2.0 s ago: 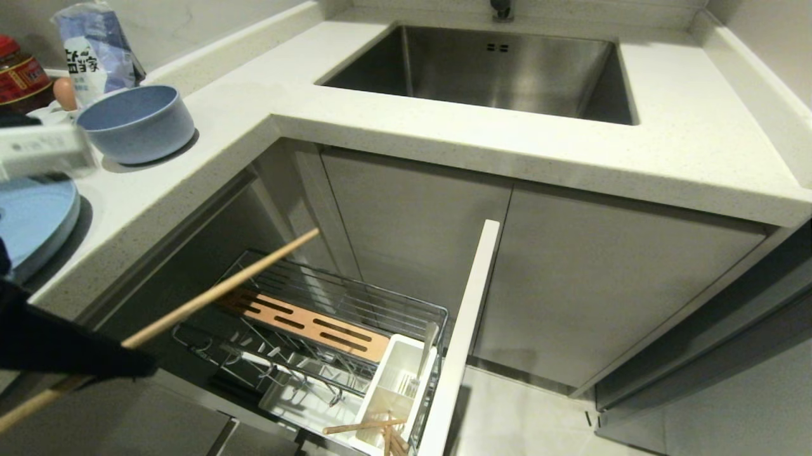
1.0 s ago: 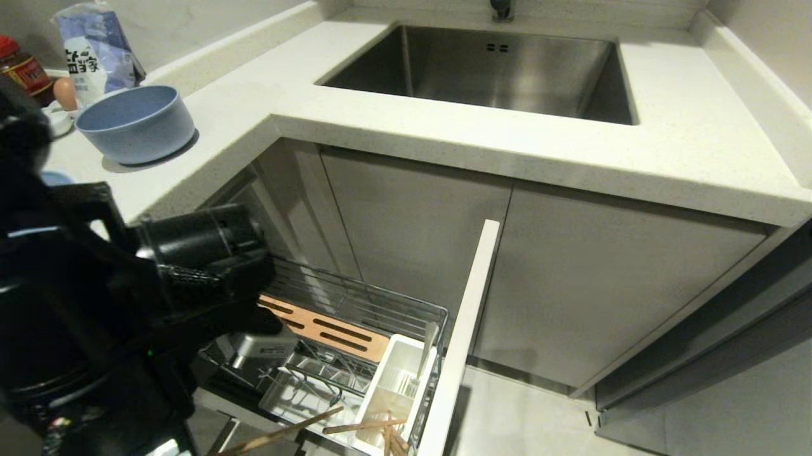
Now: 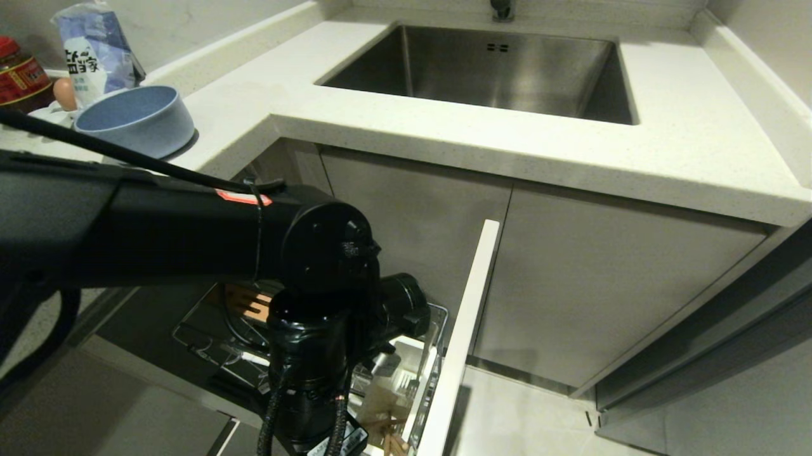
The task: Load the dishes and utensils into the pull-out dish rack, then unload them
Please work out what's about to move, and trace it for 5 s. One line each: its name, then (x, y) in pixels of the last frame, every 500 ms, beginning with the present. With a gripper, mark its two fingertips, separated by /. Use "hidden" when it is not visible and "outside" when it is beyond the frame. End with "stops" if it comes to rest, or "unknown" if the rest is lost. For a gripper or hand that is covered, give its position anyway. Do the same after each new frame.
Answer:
robot's left gripper: outside outside outside outside (330, 436)/outside (303, 429)/outside (270, 404)/(287, 419) (168, 278)/(170, 279) outside outside outside

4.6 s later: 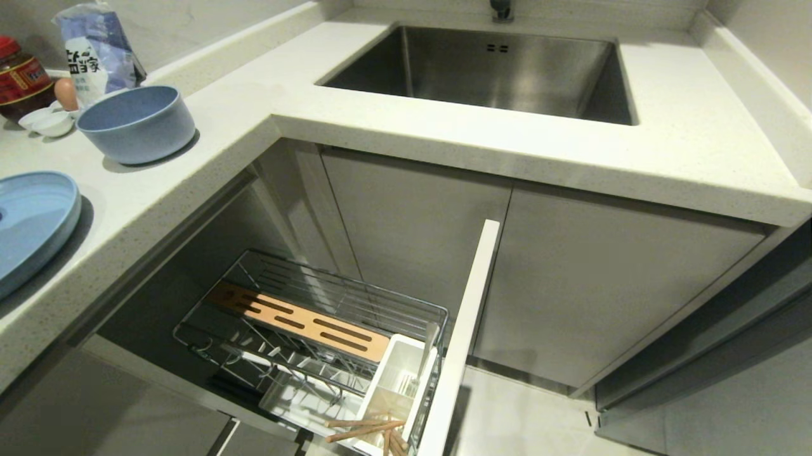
metal spoon: hidden hidden hidden hidden hidden hidden hidden hidden (6, 199) (19, 160) (32, 122)
robot's left gripper: outside outside outside outside outside outside/(3, 244) outside outside outside outside outside

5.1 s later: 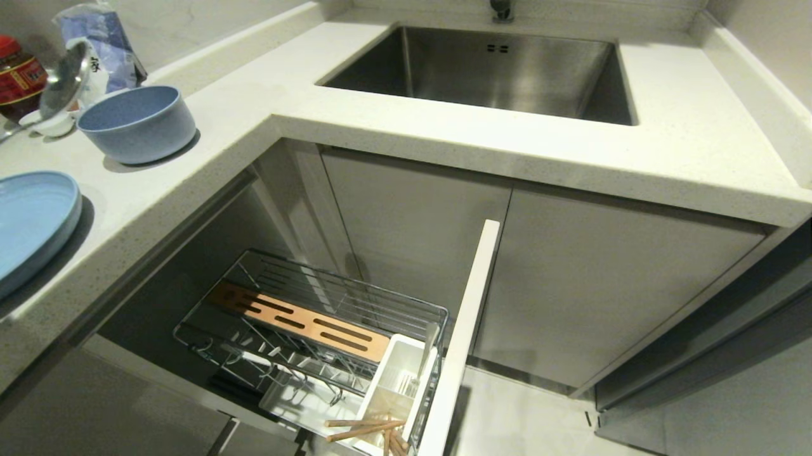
metal spoon: (35, 111) (135, 208) (235, 304) (329, 394) (347, 398) (363, 401) (370, 396) (377, 391) (383, 386) (390, 383) (391, 383)
robot's left gripper: outside (148, 327)/(149, 328) (251, 380)/(254, 382) (317, 401)/(319, 403) (344, 410)/(347, 412) (360, 411)/(362, 413) (376, 399)/(378, 400) (378, 399)/(380, 400) (364, 390)/(390, 403) (344, 373)/(396, 395) (319, 340)/(340, 347)

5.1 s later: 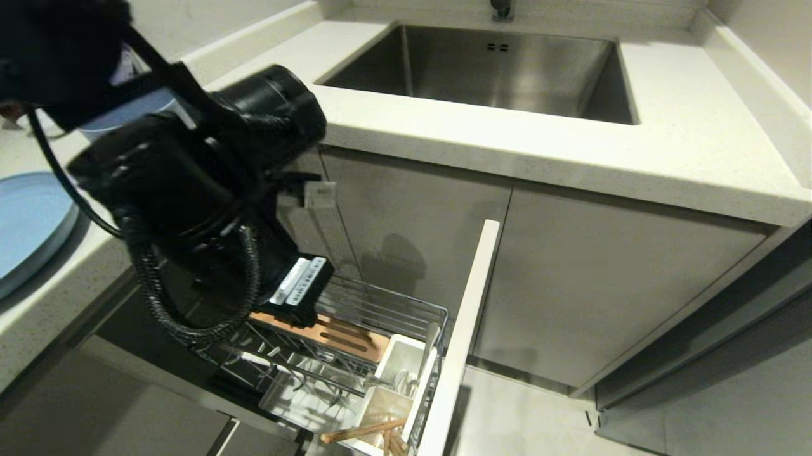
blue bowl: (137, 124) (137, 124) (137, 124) (137, 124) (137, 124) (137, 124) (137, 124) (116, 128) (86, 108) (17, 48) (36, 42)
robot's left gripper: (307, 325)/(310, 326) (195, 190)/(197, 190) (2, 42)/(46, 37) (47, 61)/(139, 65) (88, 92)/(186, 103) (114, 113)/(208, 123) (129, 125)/(219, 133) (151, 123)/(199, 127) (149, 92)/(153, 92) outside outside

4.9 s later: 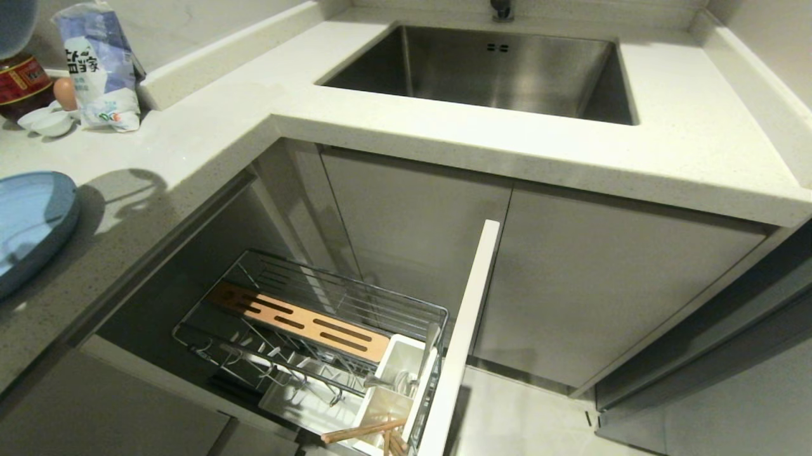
blue bowl: (0, 19) (136, 105) (250, 182) (331, 241) (354, 253) (356, 270) (357, 275) (358, 278) (357, 284) (359, 292) (359, 298)
robot's left gripper: outside outside (268, 140)/(269, 137) (332, 198)/(332, 196) (351, 219)/(351, 217) (355, 240)/(355, 238) (356, 250)/(356, 248) (358, 255)/(358, 253) (353, 256)/(353, 254) (355, 265)/(355, 263) (357, 274)/(357, 266)

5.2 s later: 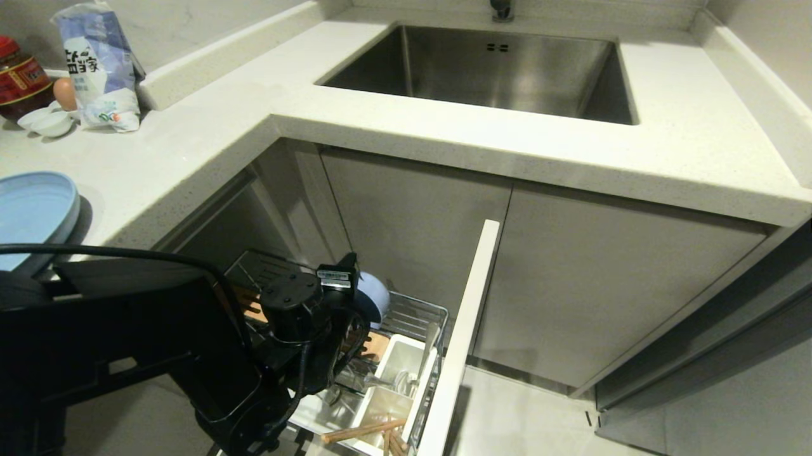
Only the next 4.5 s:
robot's left gripper: (356, 278)/(356, 257) (343, 296)/(348, 253) (314, 289)/(321, 256) (226, 194)/(227, 193) outside outside outside/(36, 183) outside/(84, 182) outside/(116, 183) (16, 214)/(119, 191)

